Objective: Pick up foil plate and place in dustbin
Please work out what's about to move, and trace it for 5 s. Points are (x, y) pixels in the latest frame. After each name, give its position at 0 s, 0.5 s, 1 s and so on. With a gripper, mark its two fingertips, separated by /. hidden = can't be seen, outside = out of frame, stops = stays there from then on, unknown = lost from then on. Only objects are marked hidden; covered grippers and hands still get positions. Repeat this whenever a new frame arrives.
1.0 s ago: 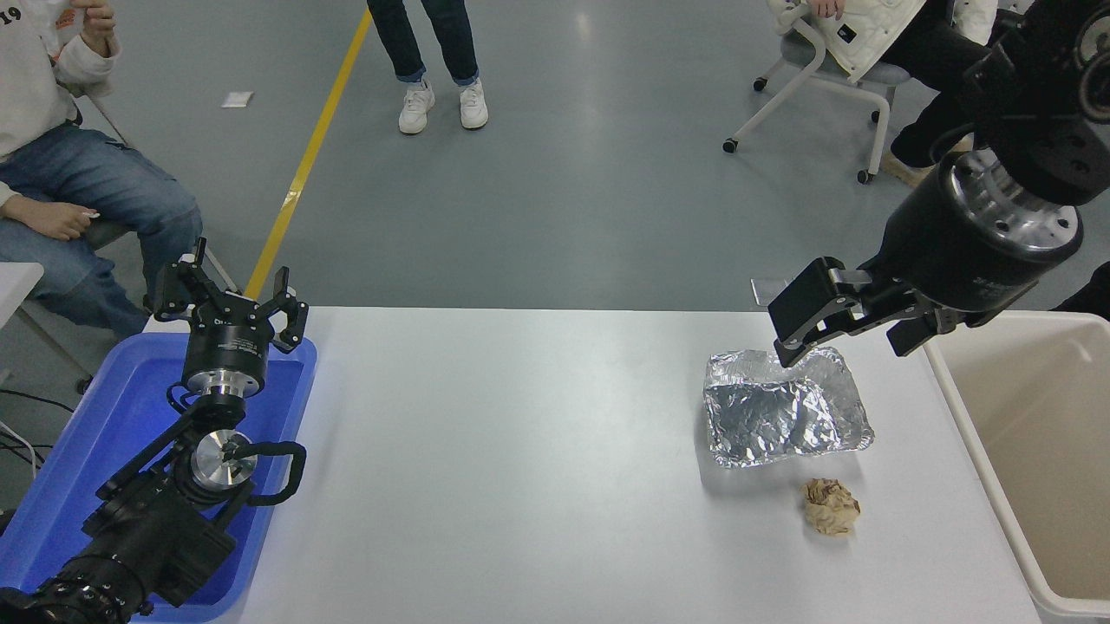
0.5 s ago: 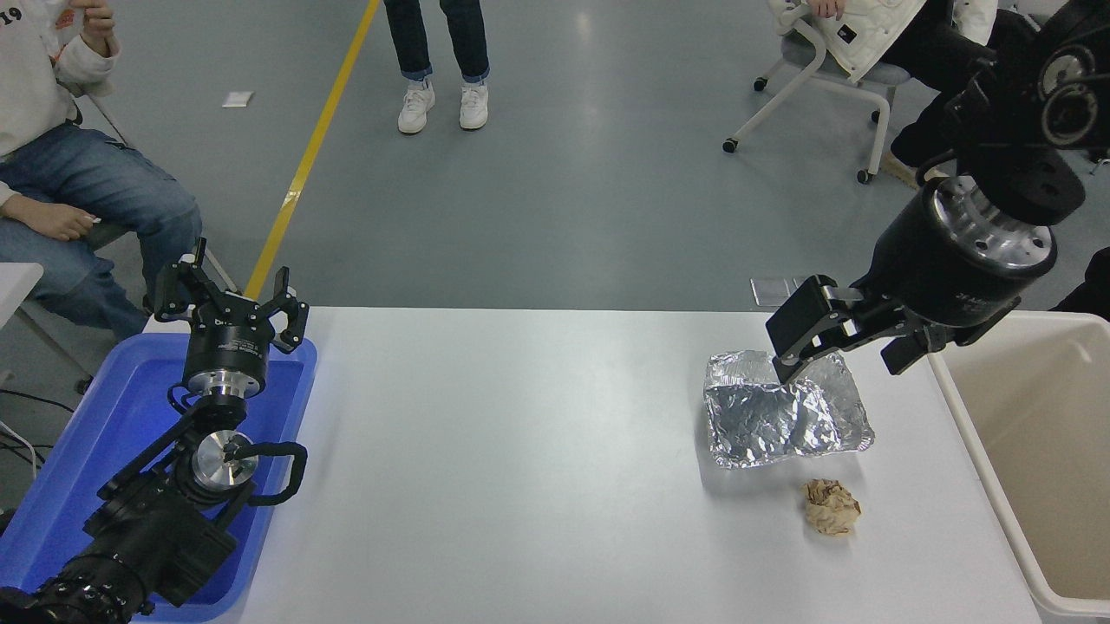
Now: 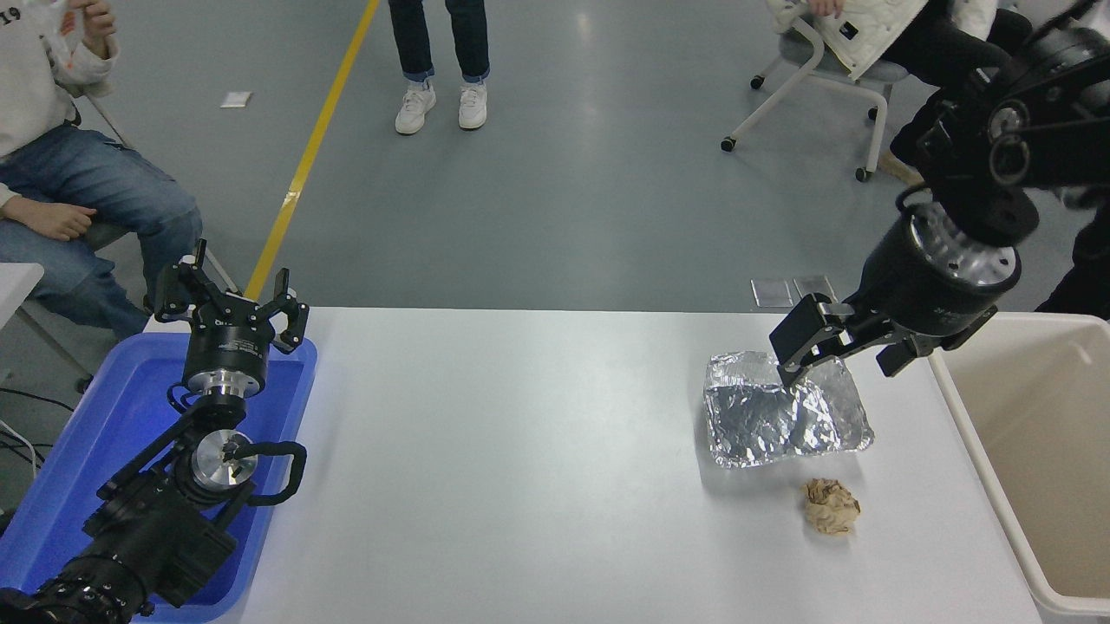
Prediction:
silver foil tray: (786, 407) (786, 407) (786, 407) (786, 407) (789, 407) (789, 383) (813, 332) (862, 284) (916, 260) (1044, 306) (1088, 364)
robot's right gripper: (798, 378)/(889, 367) (813, 360)/(889, 350) (821, 374)/(889, 374) (828, 403)/(893, 408) (860, 418)/(860, 418) (854, 402)/(854, 402) (899, 326)/(899, 326) (960, 267)/(960, 267) (1026, 238)/(1026, 238) outside outside

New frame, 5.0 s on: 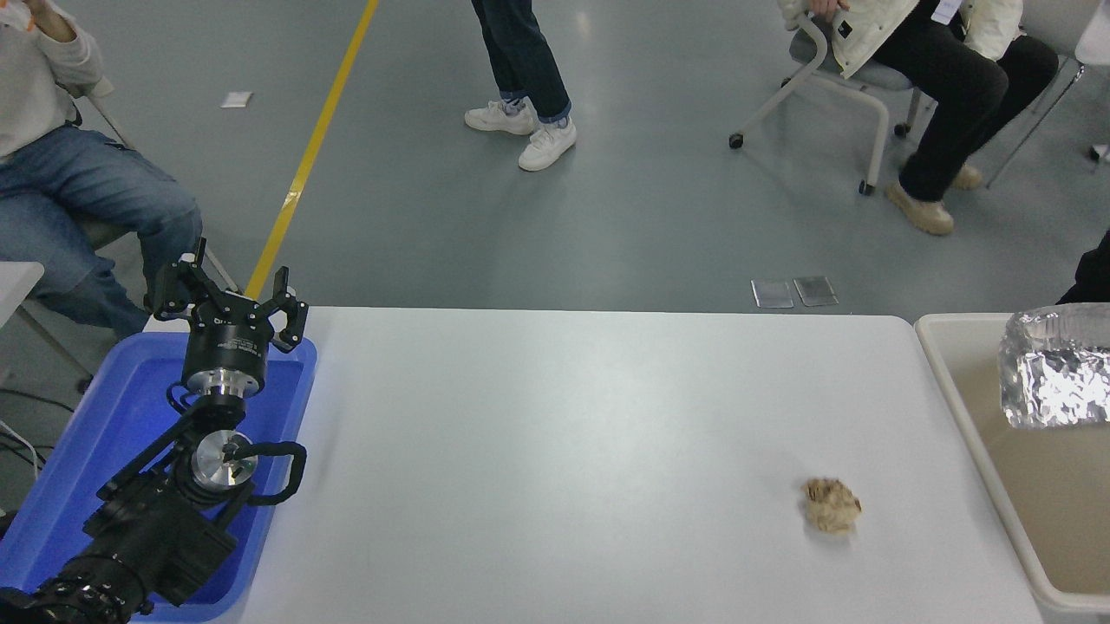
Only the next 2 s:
silver foil tray: (1089, 366) (1071, 399) (1070, 440) hidden hidden
robot's right gripper: outside outside outside (1078, 416)/outside (924, 373)/(999, 384)

